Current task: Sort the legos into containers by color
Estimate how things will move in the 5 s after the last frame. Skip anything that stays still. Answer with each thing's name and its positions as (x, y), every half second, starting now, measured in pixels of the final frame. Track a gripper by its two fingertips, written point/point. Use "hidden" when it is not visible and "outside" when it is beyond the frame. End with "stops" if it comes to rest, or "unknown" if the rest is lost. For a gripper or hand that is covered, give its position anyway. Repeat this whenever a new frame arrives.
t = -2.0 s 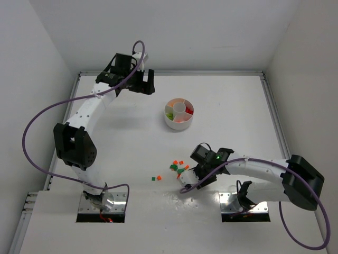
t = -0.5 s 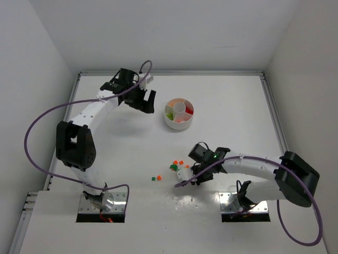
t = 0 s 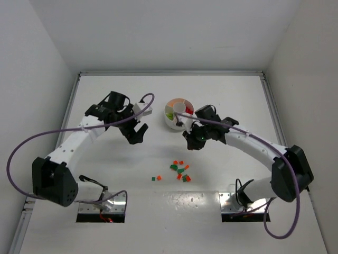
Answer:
square orange lego: (159, 178) (159, 178) (159, 178) (159, 178) (159, 178) hidden hidden hidden hidden (177, 121) (177, 121)
robot's left gripper: (134, 127)/(143, 141) (136, 131)/(144, 146) (141, 133)/(149, 149) (145, 135)/(152, 151) (155, 149)/(158, 165) (157, 170)/(159, 183) (159, 174)/(161, 182) (160, 175)/(161, 179) (181, 139)/(182, 142) (182, 111)/(184, 113) (183, 112)/(184, 114)
robot's right gripper: (188, 147)/(189, 145) (181, 110)/(182, 109) (182, 112)/(184, 111) (181, 116)/(186, 113) (183, 112)/(188, 109) (195, 101)/(205, 97) (198, 100)/(209, 96) (200, 100)/(210, 96) (201, 106)/(211, 103) (209, 119)/(219, 117) (208, 119)/(218, 118)

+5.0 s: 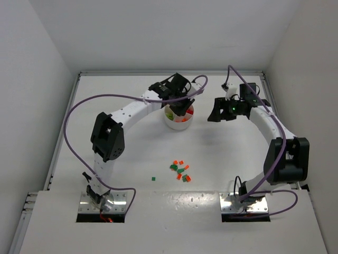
rectangular orange lego: (188, 178) hidden hidden hidden (188, 178) (188, 178) hidden hidden hidden hidden (183, 121)
robot's left gripper: (183, 112)/(184, 114) (181, 108)/(185, 113) (147, 71)/(163, 78) (137, 81)/(153, 87) (122, 82)/(139, 87) (115, 87)/(133, 91) (115, 87)/(133, 91) (114, 87)/(132, 91) (119, 93)/(136, 97) (130, 100)/(145, 107) (138, 102)/(151, 110)
robot's right gripper: (208, 119)/(218, 118) (209, 132)/(214, 129) (194, 164)/(194, 154) (188, 181)/(186, 171) (185, 177)/(188, 169) (184, 180)/(187, 173) (187, 181)/(189, 174) (189, 177)/(189, 175) (189, 157)/(190, 155) (183, 116)/(184, 115) (184, 116)/(186, 114)

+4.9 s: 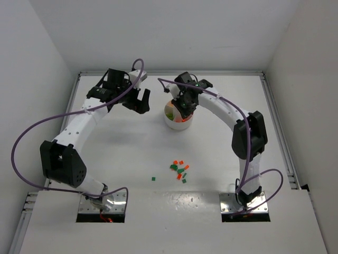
square orange lego: (175, 162) (175, 162) (175, 162) (175, 162) hidden hidden hidden hidden hidden hidden (180, 121)
robot's left gripper: (135, 101)/(149, 109) (140, 117)/(152, 126) (163, 146)/(165, 153) (174, 154)/(177, 162) (176, 158)/(180, 166) (174, 157)/(178, 165) (174, 159)/(176, 164) (176, 157)/(178, 160) (177, 110)/(179, 112) (179, 113)/(181, 115) (179, 115)/(182, 118)
robot's right gripper: (184, 117)/(186, 115) (184, 117)/(187, 113) (201, 116)/(206, 114) (212, 117)/(217, 115) (215, 118)/(220, 116) (216, 118)/(222, 115) (216, 118)/(222, 115) (215, 118)/(221, 115) (206, 122)/(222, 116) (205, 124)/(220, 117) (204, 124)/(218, 118)

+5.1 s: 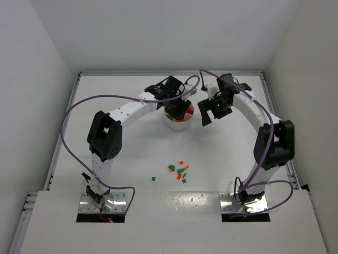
robot's left gripper: (178, 114)/(183, 119) (160, 93)/(168, 97) (124, 88)/(133, 89) (121, 94)/(130, 95) (121, 95)/(130, 96) (122, 95)/(130, 96) (122, 96)/(131, 96) (122, 95)/(131, 96) (122, 95)/(131, 96) (122, 95)/(131, 96) (126, 90)/(135, 91)
robot's right gripper: (203, 125)/(217, 118) (204, 133)/(211, 129) (176, 165)/(177, 158) (175, 177)/(175, 171) (177, 184)/(177, 178) (179, 186)/(178, 177) (180, 184)/(180, 174) (181, 179)/(182, 172) (177, 175)/(177, 171) (168, 151)/(169, 147) (176, 123)/(178, 120)

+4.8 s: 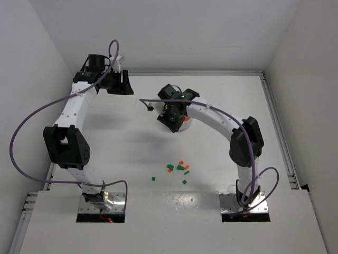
robot's left gripper: (125, 92)/(134, 93) (127, 91)/(136, 92) (130, 92)/(139, 93) (145, 127)/(151, 132) (156, 147)/(160, 153) (162, 166)/(166, 175) (163, 172)/(168, 180) (170, 168)/(175, 174) (169, 169)/(174, 174) (170, 170)/(173, 173) (170, 167)/(171, 169)
robot's right gripper: (173, 131)/(175, 127) (180, 119)/(183, 116) (180, 118)/(185, 112) (206, 121)/(211, 117) (210, 144)/(214, 141) (213, 143)/(217, 141) stops

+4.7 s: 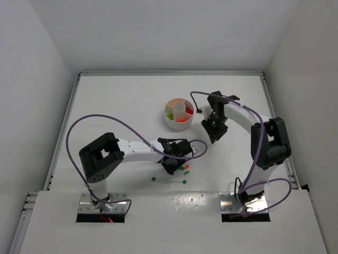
robot's left gripper: (171, 171)/(172, 173) (178, 149)/(180, 150) (187, 111)/(189, 113) (180, 114)/(182, 115) (179, 113)/(183, 116) (175, 110)/(181, 113) (141, 92)/(154, 95) (137, 97)/(150, 100) (131, 99)/(144, 100) (130, 102)/(142, 103) (132, 105)/(144, 105)
robot's right gripper: (212, 142)/(216, 140) (212, 141)/(215, 139) (210, 135)/(213, 133) (213, 134)/(218, 131) (214, 135)/(219, 133) (212, 137)/(216, 135) (195, 156)/(198, 151) (194, 167)/(195, 158) (188, 165)/(187, 157) (191, 168)/(188, 160) (189, 170)/(186, 163)

